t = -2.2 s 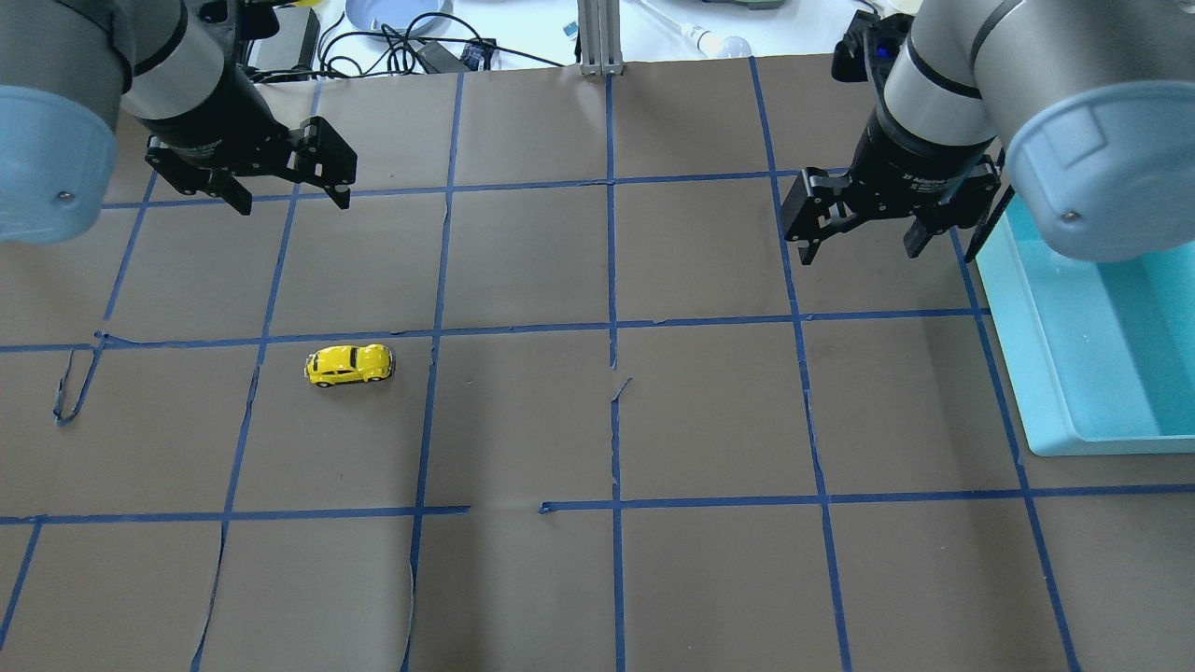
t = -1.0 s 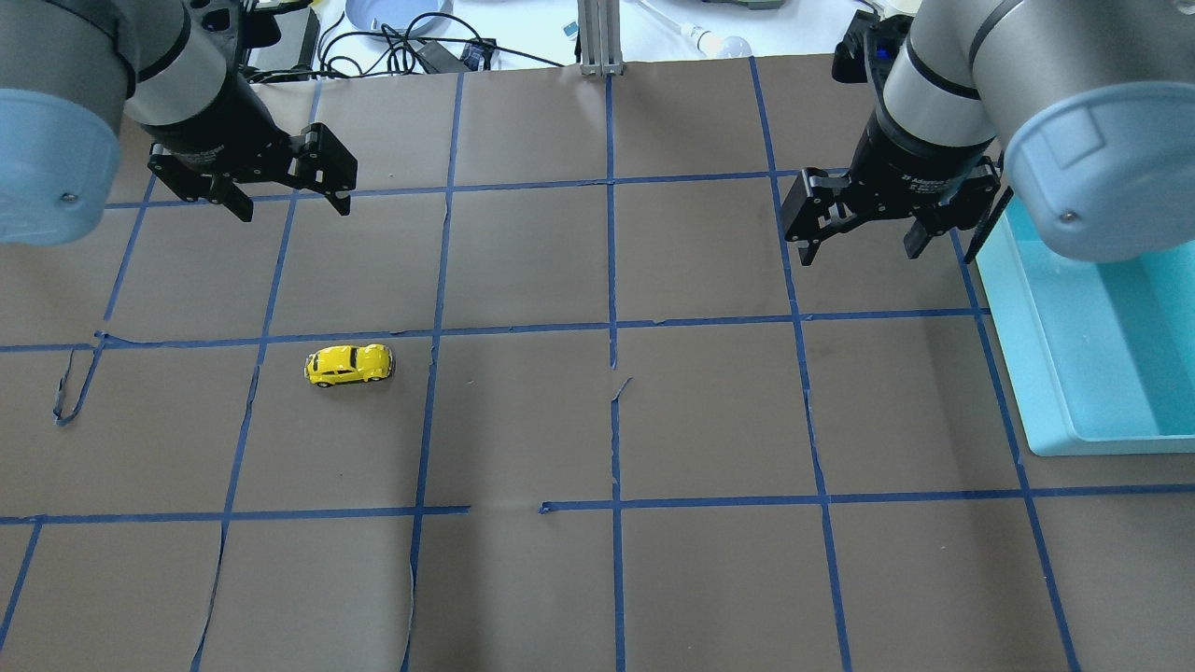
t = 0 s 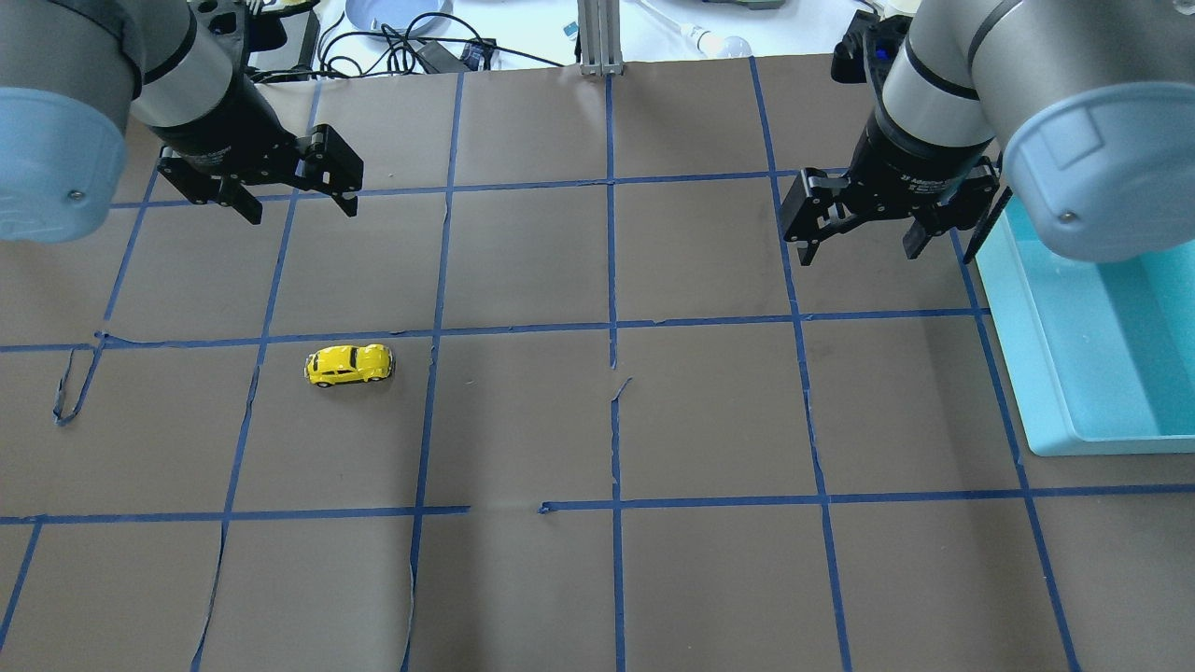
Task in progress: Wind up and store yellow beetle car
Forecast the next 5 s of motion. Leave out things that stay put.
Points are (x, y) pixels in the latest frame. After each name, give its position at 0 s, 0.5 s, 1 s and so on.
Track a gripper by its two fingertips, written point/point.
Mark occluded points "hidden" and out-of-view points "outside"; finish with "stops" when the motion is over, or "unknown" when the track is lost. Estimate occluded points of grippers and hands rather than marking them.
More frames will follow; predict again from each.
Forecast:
robot's left gripper: (261, 217)/(349, 208) (260, 217)/(348, 208) (260, 216)/(348, 207) (260, 215)/(348, 206) (260, 215)/(348, 206) (262, 215)/(349, 210) (281, 227)/(354, 248) (311, 269)/(346, 316) (307, 297)/(311, 352) (327, 333)/(326, 384) (339, 333)/(337, 384)

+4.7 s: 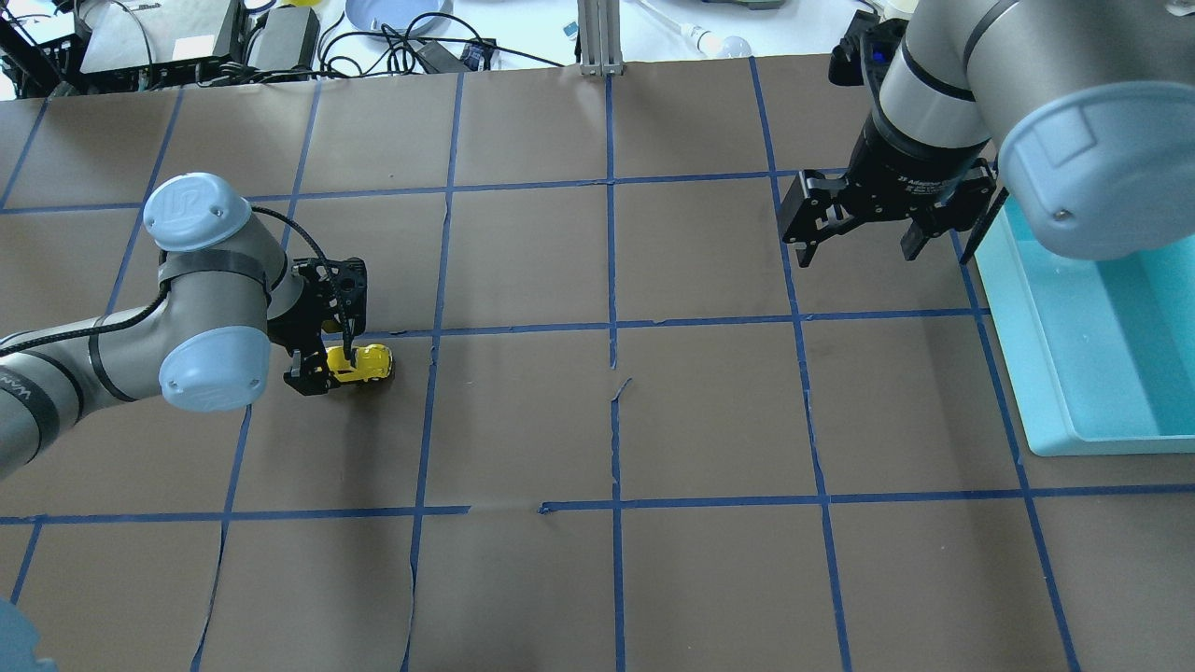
yellow beetle toy car: (349, 364) (349, 364) (349, 364) (342, 361) (335, 358) (327, 357) (310, 360) (288, 363) (280, 365) (326, 359) (462, 343)
robot's left gripper: (334, 333)/(332, 385) (341, 335)/(339, 384) (345, 339)/(344, 377) (346, 340)/(345, 374) (342, 342)/(341, 372) (324, 344)/(323, 374) (307, 346)/(306, 377) (285, 350)/(283, 380) (269, 352)/(267, 383) (264, 333)/(260, 391) (263, 332)/(259, 389)

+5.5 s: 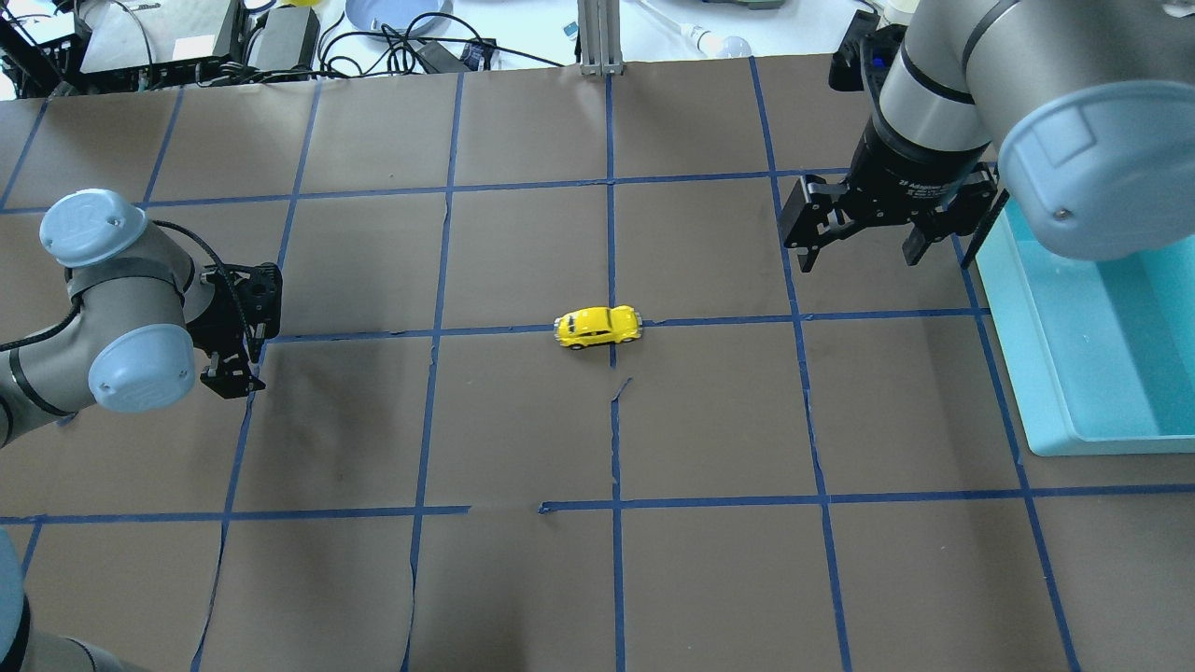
yellow beetle toy car: (597, 327) (755, 306) (780, 303) (792, 302) (792, 302) (792, 302) (792, 302) (792, 302) (793, 299) (811, 268) (890, 216)
robot's left gripper: (262, 322)/(260, 379) (276, 263)/(290, 317) (287, 193)/(339, 231) (274, 204)/(356, 208) (246, 214)/(335, 201) stops
robot's right gripper: (807, 262)/(905, 256) (806, 260)/(902, 254) (813, 249)/(900, 228) (810, 266)/(866, 218) (806, 294)/(826, 232) (802, 310)/(805, 250) (796, 313)/(796, 254) (794, 320)/(793, 263) (792, 317)/(792, 279) (796, 300)/(796, 272) (869, 228)/(871, 196)

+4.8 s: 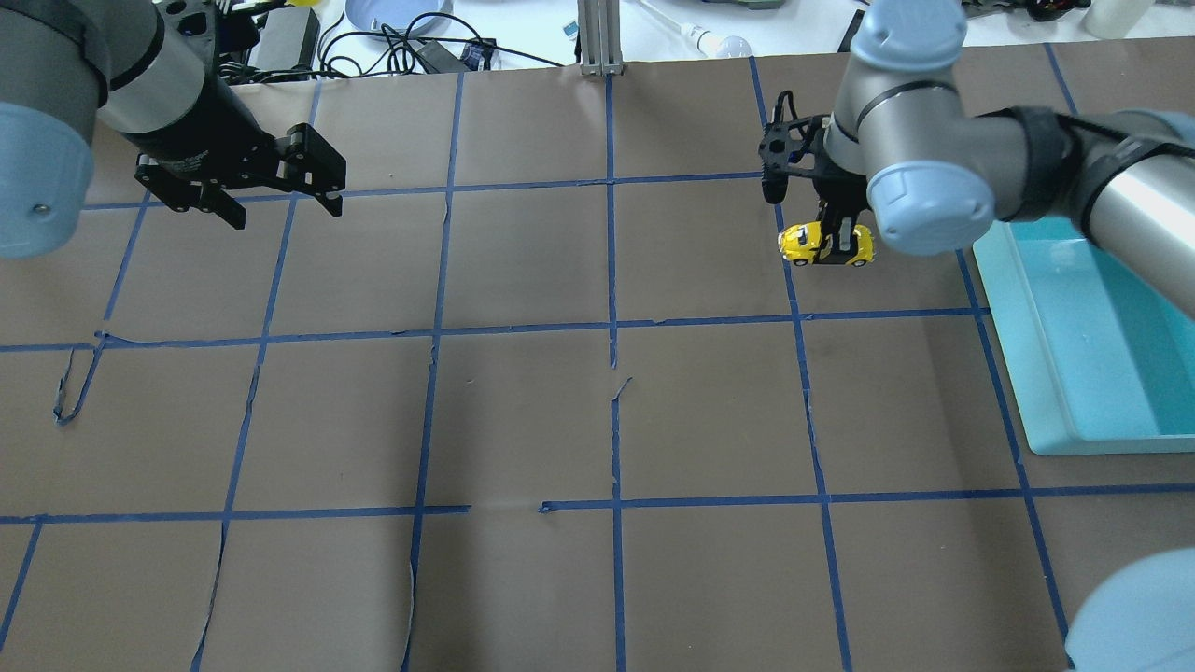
yellow beetle toy car: (825, 243) (991, 190) (1118, 224) (1108, 278) (1098, 324) (1092, 335) stops
robot's right gripper: (821, 262)/(821, 232) (991, 196)/(994, 164) (1125, 235)/(1115, 203) (1131, 309)/(1118, 280) (1111, 341)/(1098, 313) (1123, 339)/(1103, 292) (1171, 295)/(1162, 231) (1142, 247)/(1183, 187) (969, 195)/(1056, 168) (839, 194)/(933, 179) (828, 198)/(926, 191)

